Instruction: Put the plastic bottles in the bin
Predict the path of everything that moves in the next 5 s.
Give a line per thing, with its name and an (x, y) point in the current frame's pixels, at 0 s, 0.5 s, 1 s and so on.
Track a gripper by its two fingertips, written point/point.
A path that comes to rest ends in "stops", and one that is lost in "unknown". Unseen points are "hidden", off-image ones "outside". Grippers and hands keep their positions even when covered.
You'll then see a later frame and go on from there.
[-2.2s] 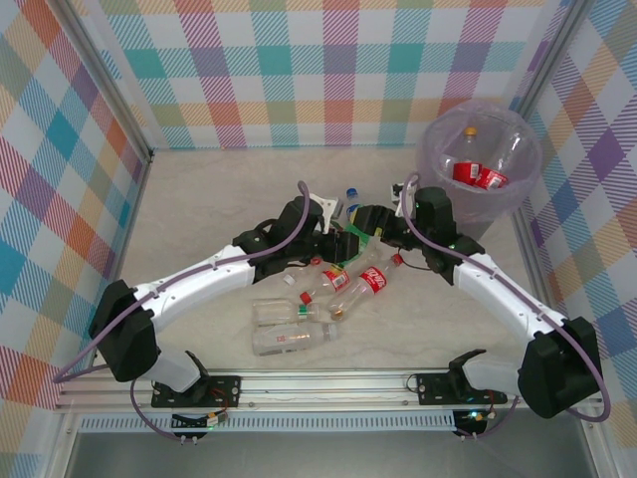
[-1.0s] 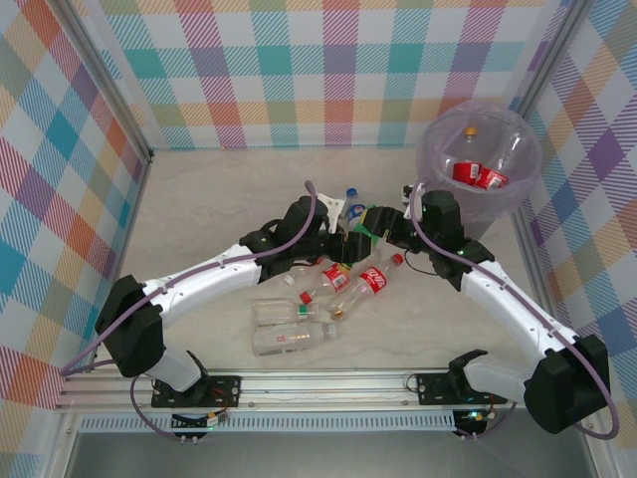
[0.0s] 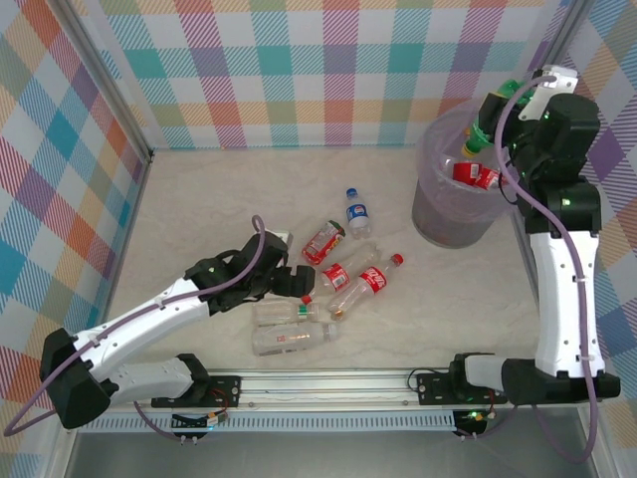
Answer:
green plastic bottle: (492, 117) (475, 144) (465, 159) hidden hidden hidden hidden hidden hidden hidden hidden
white-capped bottle with red and green label: (317, 250) (317, 250) (317, 250) (317, 250) (316, 249) (314, 248) (317, 241) (340, 220) (355, 227) (370, 234) (435, 129)
Coca-Cola bottle with red cap: (364, 287) (364, 287) (364, 287) (364, 287) (366, 289) (372, 295) stops
robot's left gripper: (273, 271)/(308, 276) (268, 268)/(301, 272) (280, 257)/(312, 262) (300, 233)/(331, 242) (292, 249)/(323, 261) (297, 255)/(321, 263) (296, 243)/(316, 249) (332, 238)/(349, 241) (352, 250)/(365, 254) (349, 246)/(375, 252) (313, 243)/(345, 247)
robot's right gripper: (493, 97)/(521, 103) (481, 121)/(506, 126) (456, 137)/(493, 144) (448, 158)/(483, 168) (423, 217)/(444, 227) (413, 221)/(432, 233) (387, 224)/(406, 233) (355, 222)/(370, 228) (360, 215)/(375, 221) (367, 215)/(379, 219) (430, 109)/(453, 110)

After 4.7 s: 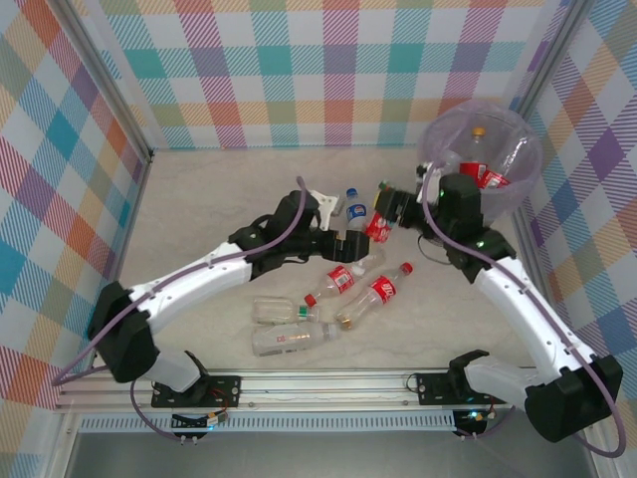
white-capped bottle with red and green label: (380, 219) (455, 119) (480, 119) (470, 155) (466, 168) stops
clear bottle with orange cap: (473, 165) (473, 165) (474, 166) (476, 168) (484, 172) stops
robot's left gripper: (338, 237)/(367, 243) (309, 247)/(341, 251) (303, 254)/(334, 257) (294, 258)/(326, 262) (288, 264)/(321, 269) (292, 265)/(325, 269) (309, 235)/(343, 236) (331, 221)/(363, 219) (338, 232)/(365, 229) (341, 230)/(360, 229) (327, 221)/(346, 221)
robot's right gripper: (378, 197)/(392, 200) (493, 64)/(520, 68) (481, 101)/(503, 102) (470, 124)/(490, 126) (458, 131)/(492, 135) (466, 113)/(506, 118) (431, 156)/(470, 163) (418, 214)/(447, 223) (417, 222)/(446, 232) (414, 224)/(443, 233) (400, 222)/(424, 231)

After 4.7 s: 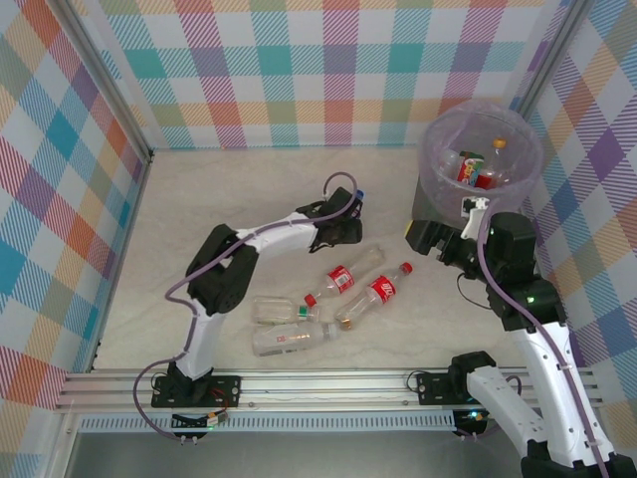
small Pepsi bottle with blue cap: (351, 214) (351, 222) (350, 230) (364, 218) (378, 205) (439, 146) (471, 154) (478, 173) (479, 177) stops
robot's left gripper: (334, 232)/(353, 232) (322, 230)/(341, 231) (335, 247)/(352, 252) (343, 252)/(359, 259) (338, 250)/(366, 262) (287, 259)/(322, 266) (241, 287)/(278, 287) (245, 289)/(282, 293) (291, 268)/(322, 276) (321, 271)/(349, 281) (322, 279)/(348, 289)
robot's right gripper: (409, 226)/(436, 234) (386, 221)/(408, 231) (354, 219)/(375, 228) (357, 218)/(370, 225) (364, 217)/(378, 222) (432, 120)/(457, 121) (476, 133)/(499, 137) (462, 138)/(497, 145) (455, 126)/(493, 134) (407, 212)/(435, 218) (406, 223)/(434, 231)

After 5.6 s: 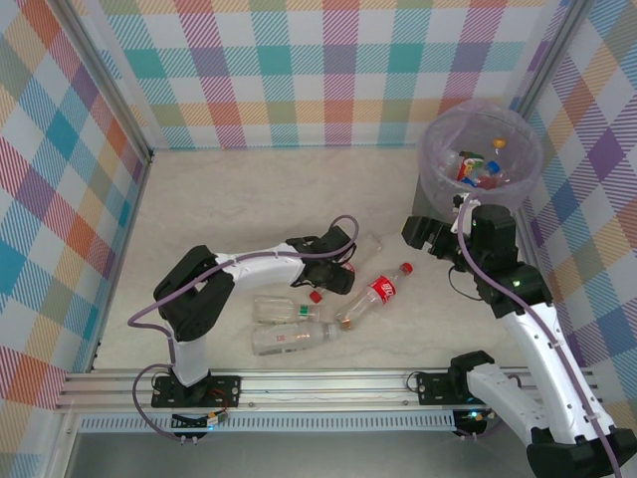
clear water bottle with red label and cap: (348, 266) (346, 245) (353, 241) (372, 231) (399, 197) (427, 163) (450, 144) (468, 147) (486, 150) (488, 162) (486, 174)
robot's left gripper: (326, 276)/(345, 284) (325, 243)/(345, 247) (333, 261)/(349, 263) (347, 266)/(362, 270) (350, 264)/(367, 268) (335, 260)/(365, 270) (314, 269)/(344, 280) (309, 274)/(339, 284) (308, 280)/(339, 290) stops
robot's right gripper: (407, 223)/(435, 231) (390, 219)/(415, 226) (363, 219)/(383, 225) (365, 217)/(384, 223) (370, 217)/(383, 222) (396, 187)/(412, 187) (495, 91)/(520, 95) (502, 106)/(524, 107) (495, 124)/(516, 127) (497, 123)/(519, 127) (474, 151)/(502, 158)

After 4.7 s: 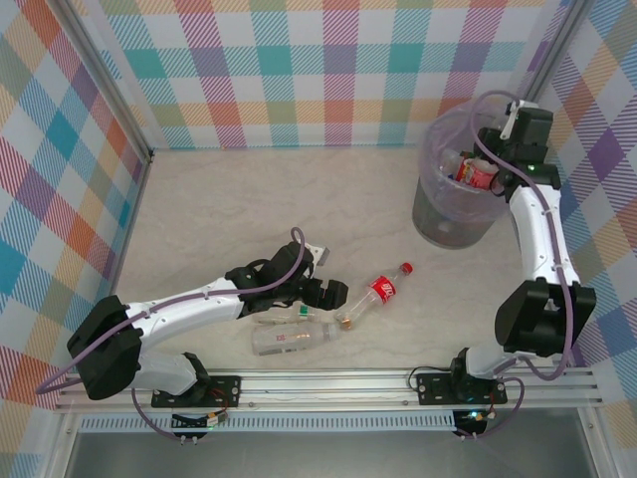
Coca-Cola bottle with red cap: (373, 297) (373, 297) (373, 297) (373, 297) (373, 297) (373, 297) (372, 295) (367, 289) (368, 282) (374, 266) (390, 267)
robot's left gripper: (313, 282)/(343, 292) (312, 281)/(343, 291) (314, 277)/(346, 288) (326, 281)/(357, 295) (327, 281)/(358, 295) (338, 283)/(368, 301) (349, 288)/(373, 306) (354, 289)/(372, 302) (355, 287)/(369, 297) (363, 270)/(377, 279) (382, 273)/(394, 282)
robot's right gripper: (486, 137)/(508, 142) (473, 147)/(511, 156) (488, 122)/(531, 134) (490, 135)/(514, 143) (480, 137)/(512, 148) (475, 142)/(510, 157) (447, 218)/(477, 230) (444, 251)/(475, 264) (437, 275)/(466, 291) (420, 274)/(436, 294) (416, 253)/(427, 273)

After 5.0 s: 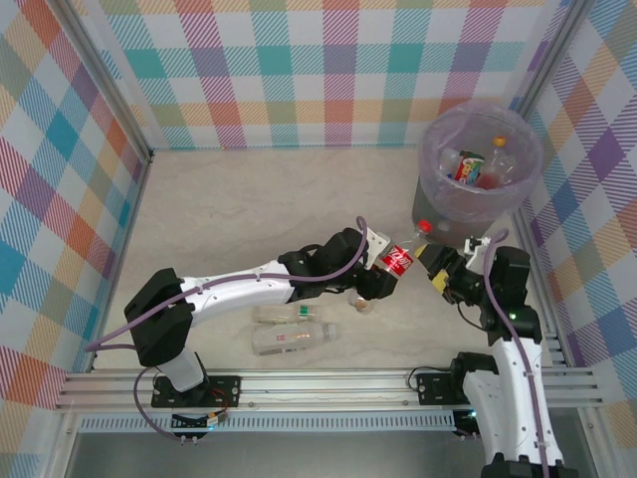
Coca-Cola bottle with red cap: (390, 267) (394, 267) (413, 243) (454, 182) (495, 122) (482, 137) (484, 137) (491, 121) (476, 136) (462, 144) (462, 144)
robot's left gripper: (382, 273)/(394, 282) (384, 277)/(396, 286) (368, 268)/(393, 287) (276, 273)/(312, 279) (222, 284)/(258, 279) (235, 291)/(269, 286) (241, 301)/(275, 296) (247, 302)/(280, 296) (251, 299)/(284, 294) stops
robot's right gripper: (416, 253)/(427, 273) (397, 251)/(407, 262) (412, 233)/(425, 240) (482, 126)/(509, 130) (482, 102)/(508, 105) (466, 120)/(491, 122) (470, 121)/(497, 123) (487, 107)/(516, 103) (462, 134)/(499, 124) (469, 107)/(512, 101) (456, 107)/(478, 109)

